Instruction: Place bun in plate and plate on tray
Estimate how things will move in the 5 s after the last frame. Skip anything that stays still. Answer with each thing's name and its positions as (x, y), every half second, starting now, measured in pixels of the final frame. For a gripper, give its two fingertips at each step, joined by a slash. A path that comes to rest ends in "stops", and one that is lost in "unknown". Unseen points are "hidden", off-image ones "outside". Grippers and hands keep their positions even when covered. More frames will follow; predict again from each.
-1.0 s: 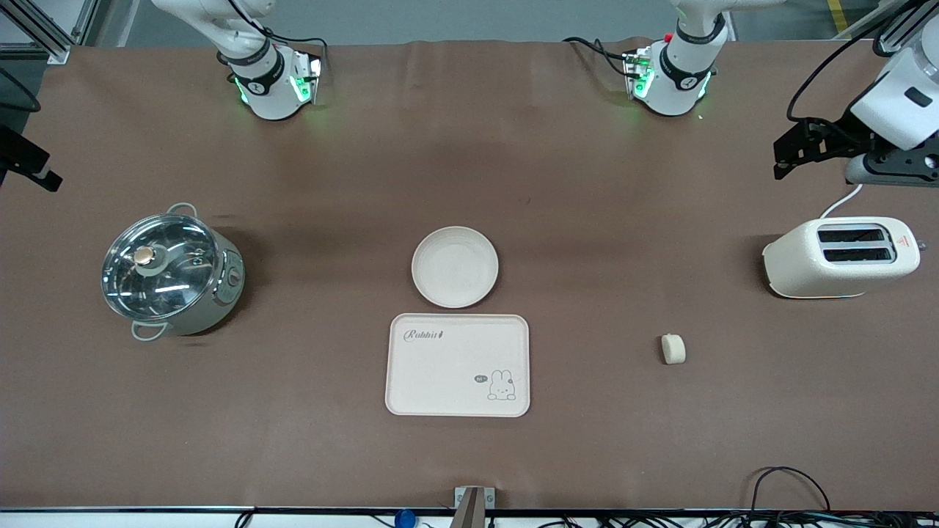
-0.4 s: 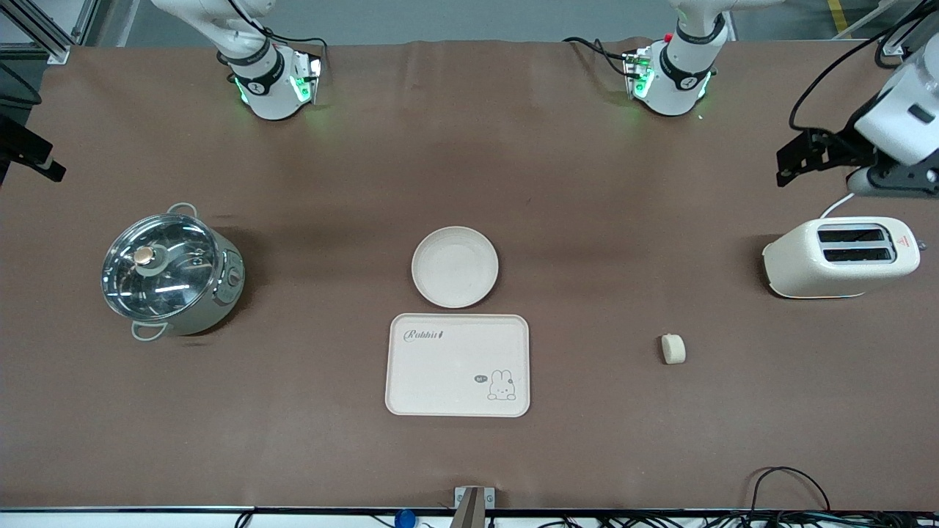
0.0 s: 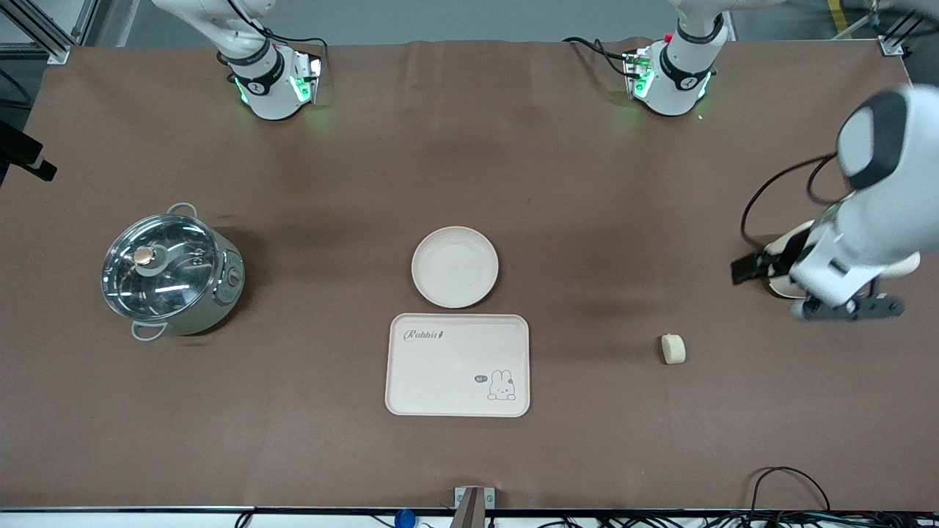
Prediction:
small white bun: (673, 349) (673, 349) hidden hidden (632, 343) hidden hidden hidden (474, 268) (475, 298) (467, 347)
round cream plate: (455, 267) (455, 267) (455, 267) (455, 267) (455, 267) (455, 267) (457, 268) (460, 269) (462, 269) (464, 301) (455, 351)
robot's left gripper: (737, 278)/(790, 277) (682, 335)/(726, 327) (657, 351)/(693, 344) (657, 350)/(677, 347) (600, 334)/(606, 332) (508, 284)/(515, 281) (462, 257)/(476, 251) (449, 270)/(485, 257) (595, 322)/(641, 306) (758, 283)/(817, 273) (819, 191)/(889, 189)
robot's right gripper: outside/(52, 176) (50, 192)/(106, 194) (206, 240)/(248, 236) (342, 248)/(377, 247) (373, 250)/(406, 249) (400, 254)/(432, 253) (406, 258)/(430, 257) (411, 261)/(424, 260) (418, 263)/(419, 263) (431, 285)/(433, 285) (408, 346)/(409, 346)

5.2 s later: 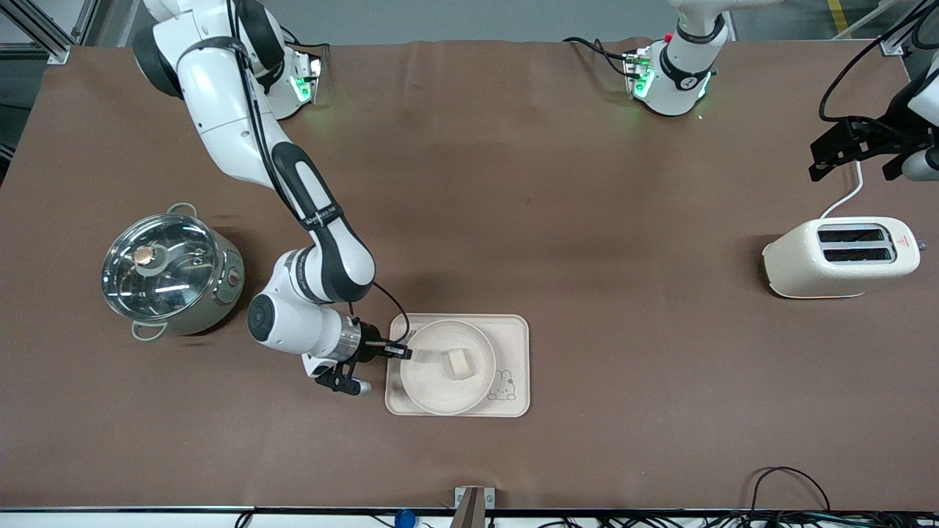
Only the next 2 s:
robot's left gripper: (814, 177)/(881, 175) (807, 176)/(873, 175) (802, 175)/(867, 174) (795, 175)/(861, 175) (789, 173)/(854, 174)
robot's right gripper: (407, 354)/(409, 354) (409, 351)/(410, 351) (397, 351)/(418, 353) (366, 324)/(402, 327) (193, 277)/(239, 276)

